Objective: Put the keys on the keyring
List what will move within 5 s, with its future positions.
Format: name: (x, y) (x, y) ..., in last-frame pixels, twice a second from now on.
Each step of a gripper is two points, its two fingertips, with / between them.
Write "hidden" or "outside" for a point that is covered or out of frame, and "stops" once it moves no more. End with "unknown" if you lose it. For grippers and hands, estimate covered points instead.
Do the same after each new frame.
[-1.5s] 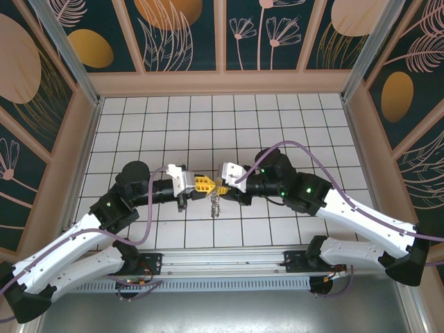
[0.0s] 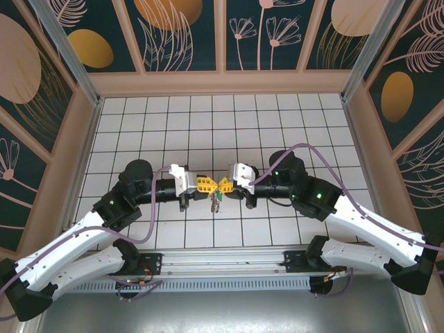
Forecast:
robot's left gripper: (217, 186)/(217, 186) (216, 176)/(218, 184) (215, 177)/(217, 182) (218, 181)/(218, 181) (217, 182)/(217, 182) (219, 183)/(219, 183) (217, 178)/(218, 182) (219, 182)/(219, 182) (220, 185)/(220, 185) (220, 185)/(220, 185) (220, 176)/(221, 181)

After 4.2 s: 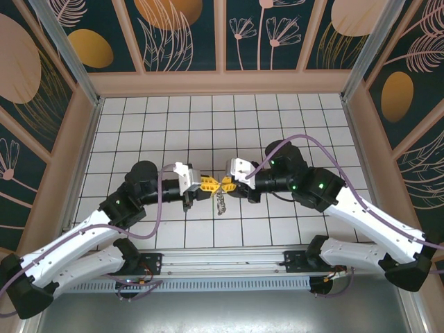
robot's right gripper: (223, 187)/(223, 183) (225, 183)/(225, 183) (224, 183)/(224, 183) (224, 183)/(224, 181) (225, 186)/(225, 186) (224, 185)/(224, 185) (223, 184)/(223, 184) (223, 182)/(223, 182) (224, 181)/(225, 179) (232, 182)/(235, 171) (226, 190)/(227, 177)

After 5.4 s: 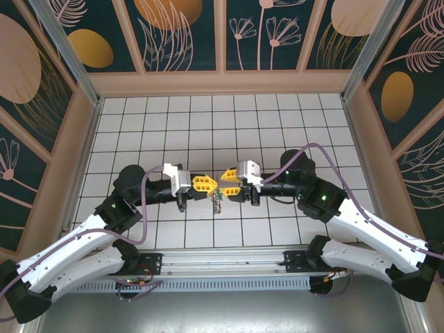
key with green tag: (220, 194) (218, 189) (218, 184) (221, 187) (222, 188) (222, 191) (221, 193) (219, 193) (220, 192) (219, 192) hidden
robot's left gripper: (217, 184)/(217, 184) (217, 184)/(217, 184) (216, 175)/(217, 179) (218, 181)/(218, 181) (218, 185)/(218, 185) (218, 183)/(218, 183) (218, 185)/(218, 185) (217, 186)/(217, 186) (217, 186)/(217, 186) (217, 185)/(217, 185) (216, 179)/(216, 179)
robot's right gripper: (221, 189)/(222, 180) (219, 185)/(219, 185) (221, 179)/(221, 179) (223, 183)/(223, 183) (221, 188)/(221, 183) (222, 189)/(223, 184) (225, 191)/(226, 180) (222, 195)/(223, 182) (221, 189)/(221, 184) (220, 185)/(220, 185) (221, 173)/(221, 173)

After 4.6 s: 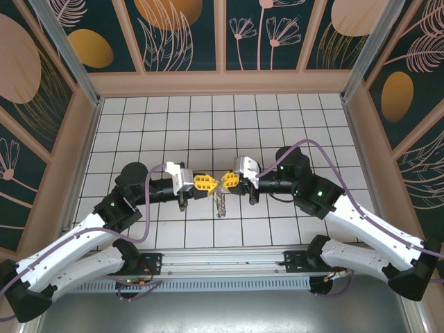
metal keyring holder: (220, 200) (217, 191) (217, 175) (208, 154) (197, 146) (200, 164) (209, 174) stops
key with green tag: (219, 191) hidden hidden hidden hidden hidden hidden (236, 180) stops
robot's left gripper: (217, 184)/(217, 184) (215, 178)/(215, 178) (199, 168)/(207, 177) (182, 168)/(192, 174) (168, 169)/(181, 174) (166, 164)/(180, 169) (172, 164)/(186, 170) (175, 153)/(200, 163) (148, 146)/(175, 146) (129, 150)/(156, 146) (113, 156)/(139, 148)
robot's right gripper: (222, 182)/(222, 182) (220, 171)/(220, 171) (220, 160)/(220, 160) (212, 140)/(212, 140) (198, 130)/(198, 130) (219, 167)/(219, 167) (231, 178)/(232, 178) (235, 162)/(255, 152) (280, 134)/(305, 134) (296, 151)/(320, 152) (300, 151)/(323, 154)

